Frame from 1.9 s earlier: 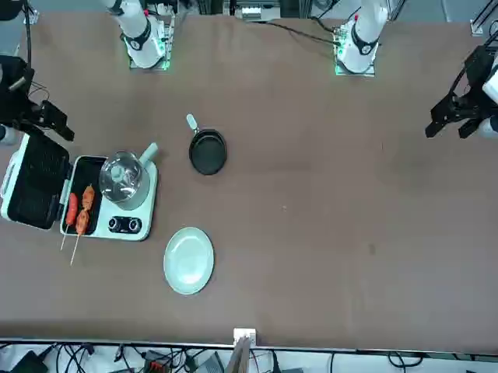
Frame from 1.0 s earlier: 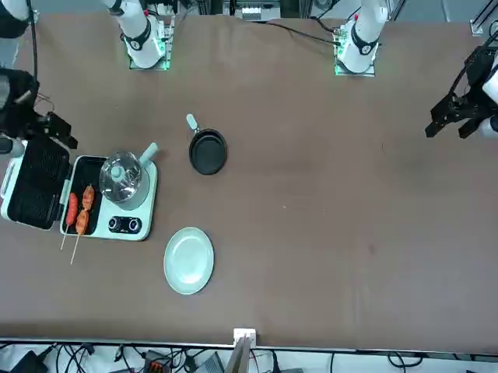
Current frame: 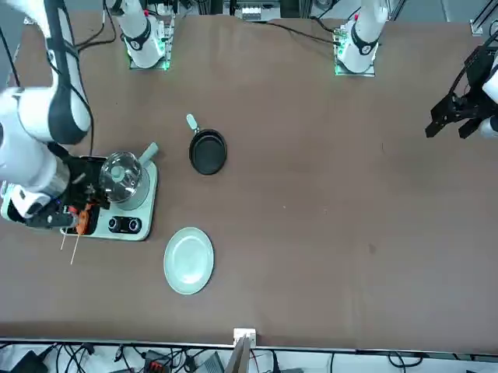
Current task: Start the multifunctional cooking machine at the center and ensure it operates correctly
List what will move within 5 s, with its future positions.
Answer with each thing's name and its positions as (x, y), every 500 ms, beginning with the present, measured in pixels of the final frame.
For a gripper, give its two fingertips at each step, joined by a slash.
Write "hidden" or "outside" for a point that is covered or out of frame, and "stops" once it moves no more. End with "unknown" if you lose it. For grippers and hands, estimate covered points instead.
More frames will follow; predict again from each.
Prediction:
left gripper: (108, 207)/(81, 205) (123, 217)/(98, 216) (131, 224)/(107, 222) (129, 225)/(106, 223) (128, 225)/(105, 224) (126, 225)/(104, 223) (123, 225)/(106, 223) (120, 225)/(108, 223) stops

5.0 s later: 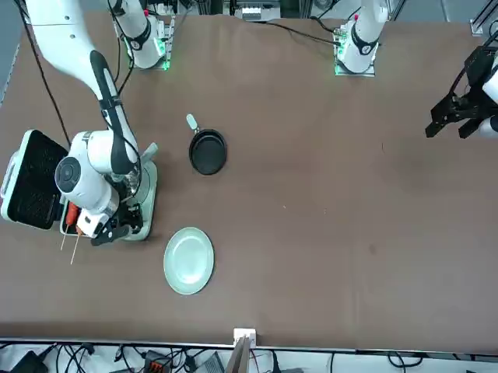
left gripper: (119, 222)/(109, 225) (118, 221)/(110, 226) (118, 220)/(110, 227) (117, 220)/(111, 228) (116, 219)/(112, 228) (117, 217)/(112, 230) (118, 213)/(110, 233) (117, 210)/(107, 231) (113, 207)/(100, 228) (103, 204)/(85, 220) (93, 201)/(69, 211)

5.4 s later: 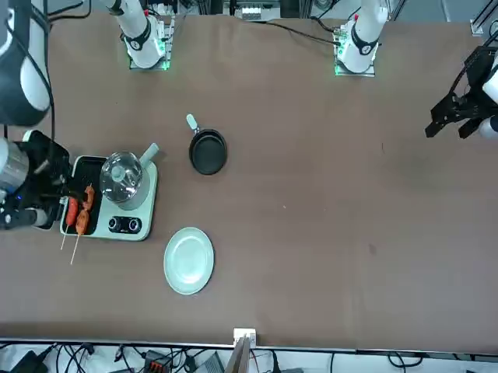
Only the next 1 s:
left gripper: (85, 198)/(57, 204) (75, 176)/(45, 175) (68, 158)/(38, 155)

